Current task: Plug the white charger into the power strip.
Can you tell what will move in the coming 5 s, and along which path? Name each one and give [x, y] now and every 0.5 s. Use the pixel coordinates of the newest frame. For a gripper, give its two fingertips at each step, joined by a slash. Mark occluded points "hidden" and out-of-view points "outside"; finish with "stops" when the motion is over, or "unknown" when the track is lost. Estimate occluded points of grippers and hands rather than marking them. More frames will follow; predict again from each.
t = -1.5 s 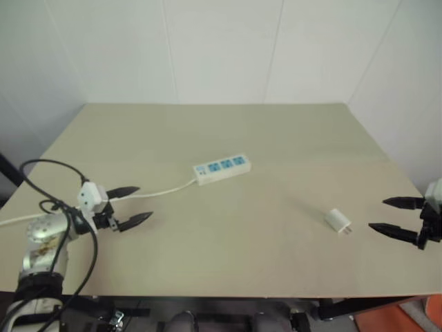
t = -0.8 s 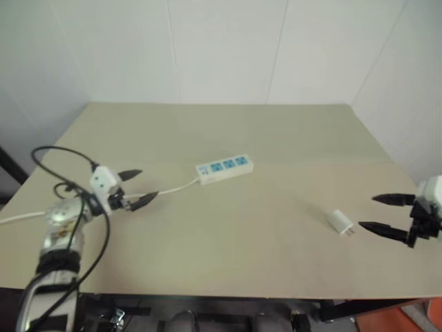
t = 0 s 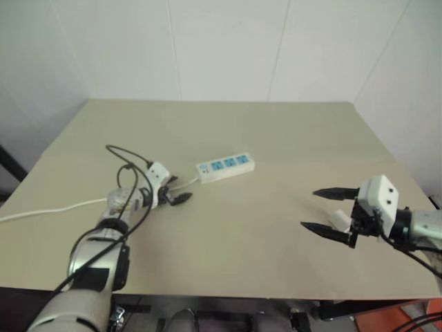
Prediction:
white power strip with blue sockets: [224, 169] [223, 172] [222, 174] [225, 187] [225, 199] [225, 203] [225, 203] [225, 203] [226, 203] [227, 203] [231, 210]
left gripper: [178, 177]/[193, 194] [183, 184]/[192, 194] [188, 190]/[192, 195] [189, 202]/[194, 212] [186, 211]/[197, 232] [173, 192]/[187, 216] [185, 191]/[196, 215] [194, 198]/[202, 221] [197, 199]/[206, 219] [200, 199]/[210, 218] [204, 204]/[212, 223]
right gripper: [312, 193]/[300, 223] [310, 198]/[297, 226] [308, 203]/[295, 230] [306, 203]/[293, 230] [303, 202]/[290, 229] [305, 199]/[292, 224] [303, 200]/[291, 228] [304, 205]/[292, 235] [305, 204]/[292, 233] [306, 203]/[292, 232] [320, 197]/[303, 221]

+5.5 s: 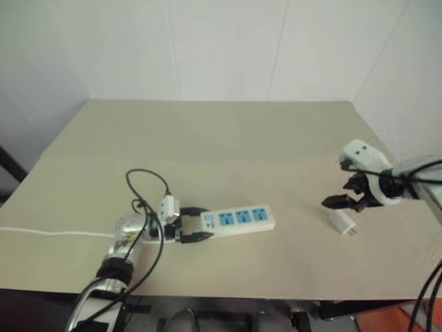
white charger: [340, 221] [340, 221] [340, 221] [342, 221] [335, 203] [307, 183] [274, 192] [241, 201] [232, 207] [229, 208] [227, 211]
right gripper: [343, 187]/[321, 203] [344, 199]/[322, 213] [344, 207]/[323, 220] [345, 211]/[326, 220] [334, 195]/[320, 204] [304, 173]/[294, 184] [271, 181]/[263, 192] [238, 189]/[233, 200] [229, 196]/[224, 206] [225, 198]/[221, 208] [224, 200]/[220, 211]

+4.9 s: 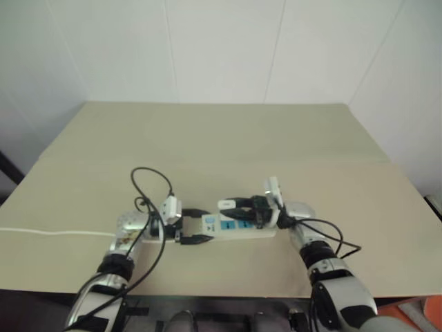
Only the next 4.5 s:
left gripper: [211, 214]/[214, 237] [212, 214]/[214, 238] [212, 214]/[215, 238] [211, 214]/[214, 238] [211, 215]/[214, 239] [210, 216]/[214, 239] [209, 217]/[213, 239] [204, 216]/[208, 240] [185, 212]/[188, 239] [166, 207]/[168, 238]
right gripper: [224, 200]/[220, 211] [224, 201]/[220, 212] [224, 201]/[220, 212] [223, 203]/[220, 214] [223, 204]/[220, 216] [223, 205]/[220, 217] [222, 205]/[219, 219] [230, 200]/[229, 225] [270, 188]/[270, 214] [311, 176]/[310, 203]

